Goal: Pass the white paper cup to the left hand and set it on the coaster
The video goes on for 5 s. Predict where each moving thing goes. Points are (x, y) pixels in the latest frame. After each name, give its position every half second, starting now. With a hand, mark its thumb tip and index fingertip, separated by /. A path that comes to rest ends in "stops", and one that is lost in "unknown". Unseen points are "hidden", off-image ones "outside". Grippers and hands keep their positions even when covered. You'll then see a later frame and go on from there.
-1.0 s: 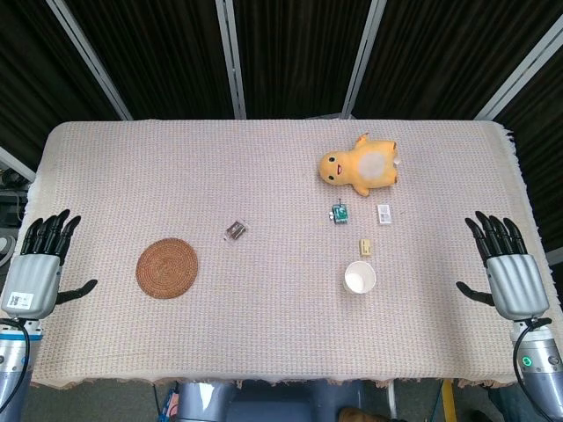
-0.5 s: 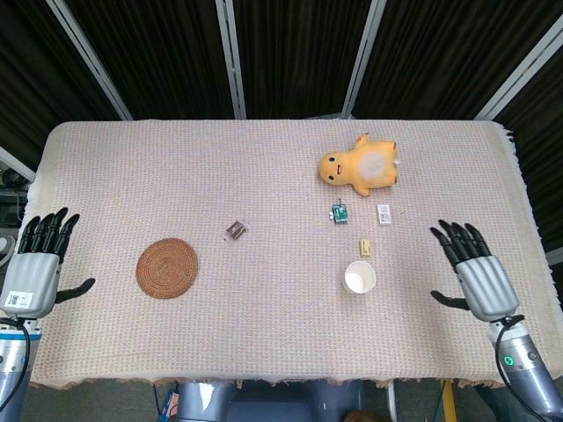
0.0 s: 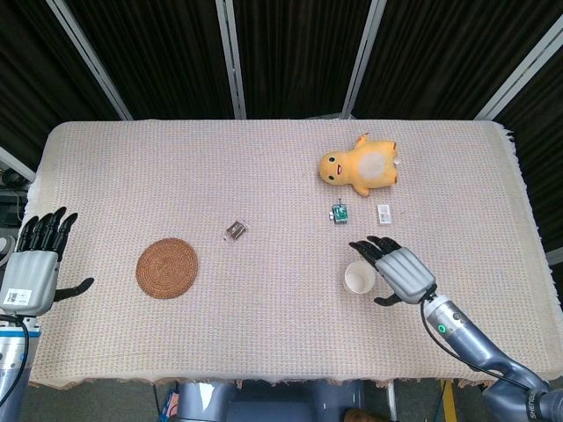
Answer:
white paper cup: (360, 278) (360, 280) (340, 273) (281, 260) (265, 267) (266, 266) (266, 266) (266, 266) (266, 266) (266, 266) (237, 255)
left hand: (93, 280)/(77, 213) (91, 279)/(74, 213) (92, 280)/(76, 213) (91, 278)/(74, 211) (88, 277)/(71, 212) (105, 279)/(96, 215) (182, 278)/(200, 220) (244, 281)/(277, 239) (251, 281)/(283, 246) (255, 278)/(282, 250) (229, 266)/(252, 236)
right hand: (374, 300)/(349, 244) (362, 295)/(345, 256) (342, 286)/(325, 251) (284, 272)/(267, 238) (282, 283)/(256, 238) (332, 276)/(305, 219) (416, 274)/(410, 212) (440, 277)/(445, 215) (443, 274)/(450, 212) stops

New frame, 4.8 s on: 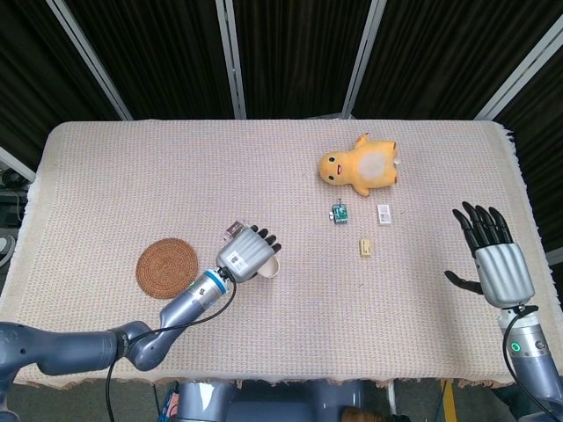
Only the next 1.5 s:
white paper cup: (264, 264) (196, 241) (165, 254) (165, 258)
left hand: (255, 275)/(281, 246) (191, 253)/(210, 220) (158, 266)/(171, 236) (155, 273)/(174, 232)
right hand: (445, 272)/(452, 209) (440, 276)/(446, 214) (434, 280)/(438, 218) (434, 280)/(438, 218)

